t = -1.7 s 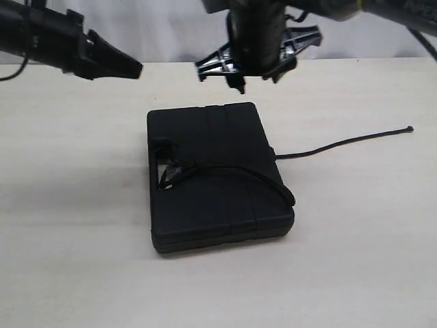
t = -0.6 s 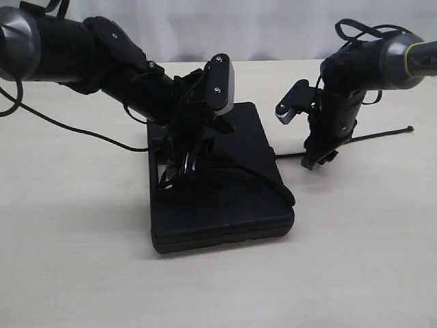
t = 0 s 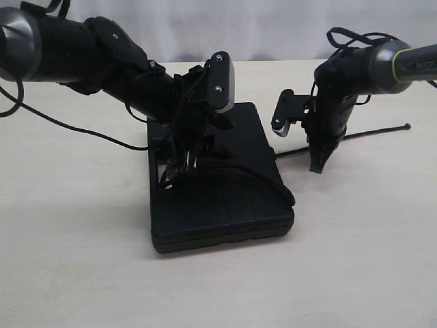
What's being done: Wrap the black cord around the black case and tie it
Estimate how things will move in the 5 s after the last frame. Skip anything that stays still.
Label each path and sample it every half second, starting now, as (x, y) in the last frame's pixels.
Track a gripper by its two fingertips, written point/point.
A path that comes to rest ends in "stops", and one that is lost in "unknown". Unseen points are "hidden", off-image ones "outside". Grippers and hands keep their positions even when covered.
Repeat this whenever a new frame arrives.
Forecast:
black plastic case: (218, 178) (219, 178) (219, 178) (219, 178) (220, 178) (221, 179) (222, 179) (225, 179) stops
black cord: (279, 163) (281, 173) (283, 181) (283, 184) (284, 184) (284, 181) (285, 178) (288, 172) (291, 164) (289, 162) (282, 155)
robot's left gripper: (231, 127)/(230, 157) (232, 128)/(230, 158) (230, 130)/(228, 160) (230, 130)/(228, 160) (230, 130)/(228, 160) (232, 138)/(228, 169) (230, 151)/(226, 180) (229, 155)/(225, 182) (223, 152)/(224, 157) (230, 158)/(231, 162) (232, 163)/(232, 168)
robot's right gripper: (317, 159)/(317, 156) (322, 185)/(323, 183) (318, 212)/(319, 208) (329, 209)/(338, 192) (344, 209)/(346, 203) (359, 193)/(360, 190) (363, 188)/(364, 186) (375, 167)/(376, 164) (374, 168)/(375, 165) (340, 132)/(343, 131) (286, 87)/(288, 87)

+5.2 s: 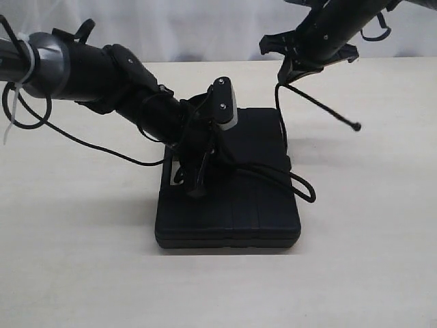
black cord: (280, 150) (291, 165) (289, 164) (284, 163) (281, 163) (276, 150) (269, 132) (258, 118) (253, 110) (258, 113) (262, 121)
robot's left gripper: (233, 166)/(233, 171) (234, 164)/(234, 169) (234, 164)/(234, 169) (235, 166)/(235, 171) (235, 168)/(235, 173) (229, 149)/(230, 153) (217, 124)/(220, 127) (210, 111)/(213, 114) (202, 98)/(206, 101) (194, 86)/(198, 88) (198, 92)/(202, 95)
robot's right gripper: (275, 78)/(278, 78) (318, 100)/(334, 93) (336, 147)/(351, 130) (319, 145)/(320, 144) (303, 127)/(313, 127) (288, 143)/(299, 144) (290, 142)/(293, 141) (310, 161)/(313, 159) (301, 155)/(303, 153) (288, 169)/(288, 166) (326, 143)/(335, 140)

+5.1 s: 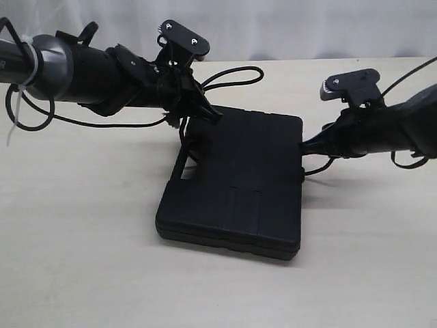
black cord: (263, 122) (268, 120) (268, 120) (264, 119) (261, 118) (259, 121) (258, 124) (255, 129) (257, 130) (261, 132) (281, 140)
robot's left gripper: (198, 92)/(202, 95) (198, 92)/(202, 95) (199, 93)/(203, 96) (199, 93)/(203, 96) (199, 94)/(203, 96) (199, 93)/(203, 96) (198, 92)/(202, 95) (203, 101)/(207, 103) (211, 96)/(215, 99) (218, 105)/(221, 109) (254, 131)/(255, 136)
robot's right gripper: (316, 144)/(330, 140) (345, 125)/(368, 126) (337, 128)/(355, 140) (323, 120)/(336, 136) (319, 131)/(321, 132) (311, 121)/(313, 121) (316, 143)/(318, 143) (301, 158)/(302, 157) (302, 165)/(304, 164) (305, 161)/(306, 160) (304, 151)/(305, 151)

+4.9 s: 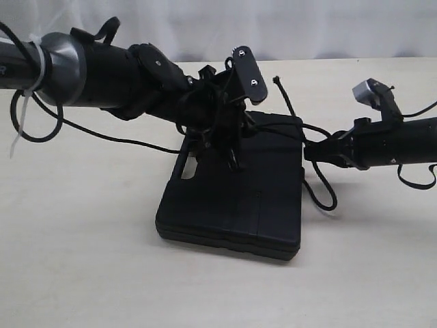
black cord: (281, 140) (284, 140) (281, 141) (281, 140) (282, 138) (283, 138) (284, 137) (284, 137) (283, 140) (282, 145) (281, 149)
robot's left gripper: (252, 128)/(254, 133) (254, 157)/(254, 162) (256, 114)/(267, 146) (268, 93)/(297, 92) (293, 101)/(301, 101) (315, 68)/(316, 69) (332, 36)/(333, 37) (337, 31)/(338, 32) (356, 39)/(357, 40) (356, 76)/(356, 77) (283, 121)/(278, 153)
robot's right gripper: (304, 154)/(306, 154) (295, 139)/(296, 138) (291, 140)/(299, 138) (286, 139)/(293, 136) (286, 140)/(292, 137) (295, 154)/(308, 148) (302, 163)/(317, 155) (308, 156)/(325, 148) (303, 126)/(318, 118) (297, 119)/(300, 118) (316, 122)/(318, 122)

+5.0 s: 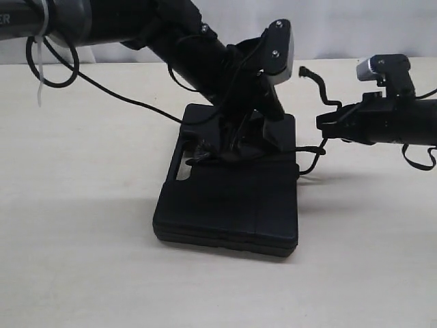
black plastic case: (231, 181) (230, 183) (228, 186) (227, 187) (227, 187) (227, 187) (227, 187) (227, 187) (228, 187) (240, 186) (242, 184)
black cord: (281, 149) (282, 144) (283, 140) (283, 140) (282, 141) (286, 141) (287, 142) (288, 144) (292, 150) (302, 152) (309, 152)
robot's left gripper: (283, 121)/(278, 153) (258, 153)/(256, 163) (235, 168)/(235, 168) (277, 121)/(277, 121) (289, 170)/(289, 170) (289, 168)/(289, 168) (293, 152)/(293, 152) (288, 169)/(288, 169) (283, 165)/(283, 165) (273, 154)/(273, 154) (260, 149)/(260, 149)
robot's right gripper: (316, 122)/(318, 122) (293, 100)/(294, 99) (313, 84)/(315, 84) (316, 89)/(318, 89) (311, 84)/(313, 84) (329, 82)/(330, 82) (326, 83)/(328, 83) (334, 91)/(336, 91) (376, 114)/(378, 114) (387, 125)/(389, 125) (390, 148)/(407, 148)

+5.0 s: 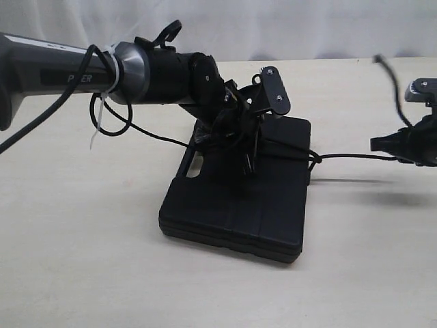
black plastic case: (242, 184) (242, 184) (242, 184) (242, 184) (242, 184) (239, 185) (228, 183) (228, 171) (227, 163) stops
black cord: (309, 152) (312, 151) (315, 154) (315, 156) (315, 157) (312, 156) (299, 150) (296, 147) (294, 145) (294, 143) (294, 141)
robot's left gripper: (260, 149)/(260, 149) (257, 149)/(257, 149) (257, 149)/(257, 149) (258, 150)/(258, 150) (259, 144)/(259, 144) (246, 166)/(246, 166) (225, 274)/(225, 274) (241, 245)/(241, 245) (246, 234)/(246, 234) stops
robot's right gripper: (390, 148)/(407, 148) (383, 117)/(423, 125) (433, 53)/outside (401, 82)/(404, 82) (335, 141)/(337, 141) (319, 133)/(321, 133) (285, 137)/(286, 137) (285, 138)/(287, 138) (292, 126)/(294, 126) (319, 152)/(345, 144) (314, 152)/(337, 141)

